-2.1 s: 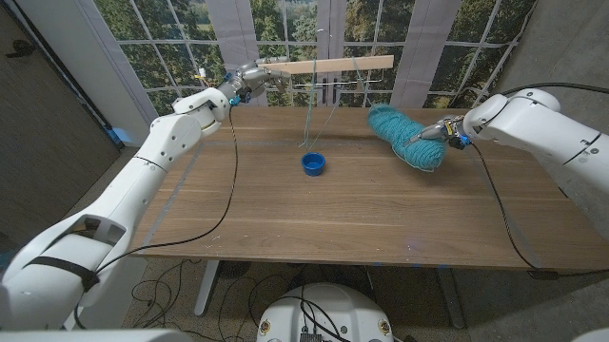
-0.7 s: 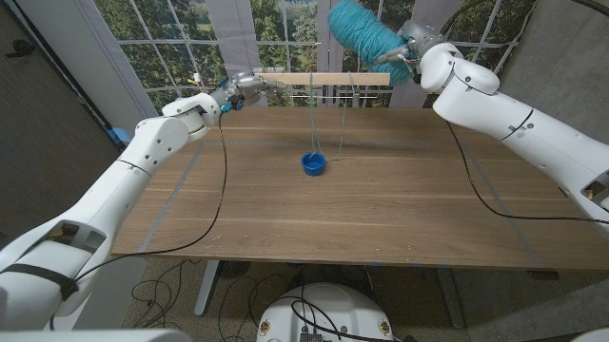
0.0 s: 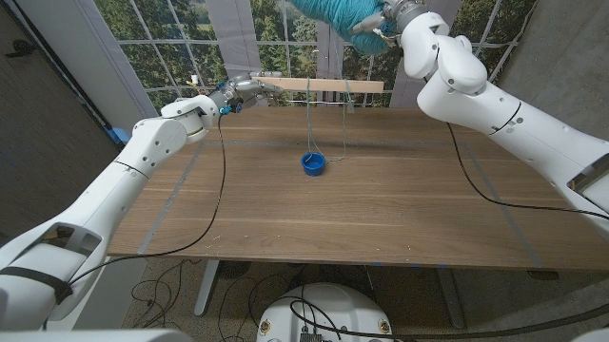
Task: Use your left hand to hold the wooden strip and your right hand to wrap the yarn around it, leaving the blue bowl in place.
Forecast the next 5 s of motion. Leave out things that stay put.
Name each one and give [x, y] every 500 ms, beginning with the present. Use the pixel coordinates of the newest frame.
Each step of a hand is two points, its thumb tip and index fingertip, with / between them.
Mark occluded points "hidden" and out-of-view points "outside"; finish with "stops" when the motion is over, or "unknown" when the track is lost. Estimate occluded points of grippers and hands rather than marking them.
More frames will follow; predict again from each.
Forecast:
wooden clip hanger: [317, 87] [316, 87] [315, 86] [317, 84] [321, 82] [324, 80] [328, 74] [328, 67] [328, 61] [326, 58] [321, 61]
turquoise yarn skein: [341, 11] [346, 12] [351, 12] [359, 30] [359, 61] [352, 104] [351, 127] [354, 134] [361, 132] [372, 126] [381, 112]
left hand: [283, 90]/[282, 74] [283, 89]/[281, 73] [283, 88]/[280, 71] [286, 86]/[282, 70] [289, 84]/[286, 67] [292, 81]/[289, 65] [295, 76]/[293, 60] [295, 70]/[292, 54] [292, 66]/[289, 48] [289, 64]/[286, 46] [285, 66]/[281, 48]
right hand: [350, 31]/[367, 7] [356, 32]/[372, 4] [361, 33]/[377, 1] [370, 50]/[385, 15] [371, 82]/[386, 45] [367, 121]/[379, 84] [363, 141]/[374, 106] [362, 147]/[375, 114] [366, 143]/[380, 115] [374, 136]/[388, 112] [383, 123]/[397, 101]

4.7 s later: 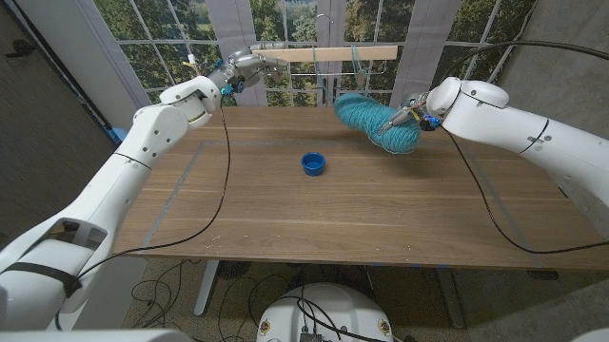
wooden clip hanger: [324, 58] [319, 63] [315, 69] [311, 77] [307, 86] [303, 90] [300, 91] [296, 92] [291, 95] [284, 103] [275, 114]
turquoise yarn skein: [377, 123] [384, 105] [383, 77] [377, 47] [368, 17] [370, 4] [372, 8] [380, 23] [390, 40] [394, 66] [390, 87]
left hand: [287, 64]/[285, 46] [283, 68]/[279, 50] [278, 73]/[275, 55] [275, 81]/[272, 63] [273, 88]/[270, 71] [271, 92]/[268, 76] [269, 92]/[266, 77] [266, 93]/[263, 78] [263, 95]/[260, 80] [257, 103]/[254, 87] [249, 114]/[248, 97]
right hand: [378, 133]/[392, 110] [386, 117]/[400, 94] [387, 93]/[399, 71] [383, 67]/[395, 43] [379, 41]/[391, 15] [379, 26]/[393, 3] [385, 29]/[399, 5] [392, 47]/[406, 21] [399, 64]/[414, 37] [400, 85]/[416, 60] [394, 105]/[411, 80]

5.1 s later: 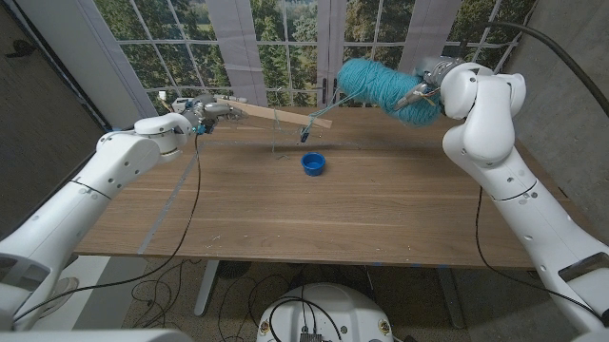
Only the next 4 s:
wooden clip hanger: [273, 117] [268, 129] [264, 140] [262, 142] [262, 147] [264, 154] stops
turquoise yarn skein: [389, 91] [381, 107] [374, 120] [370, 133] [369, 145] [373, 152] stops
left hand: [247, 116]/[246, 100] [242, 128]/[241, 113] [238, 139]/[237, 125] [238, 139]/[236, 129] [240, 137]/[235, 129] [243, 128]/[234, 116] [246, 113]/[234, 95] [245, 100]/[236, 81] [243, 92]/[238, 74]
right hand: [393, 108]/[409, 84] [385, 123]/[401, 99] [379, 136]/[394, 110] [377, 146]/[390, 119] [377, 155]/[387, 127] [370, 154]/[386, 129] [360, 140]/[376, 121] [357, 112]/[371, 98] [361, 85]/[371, 74]

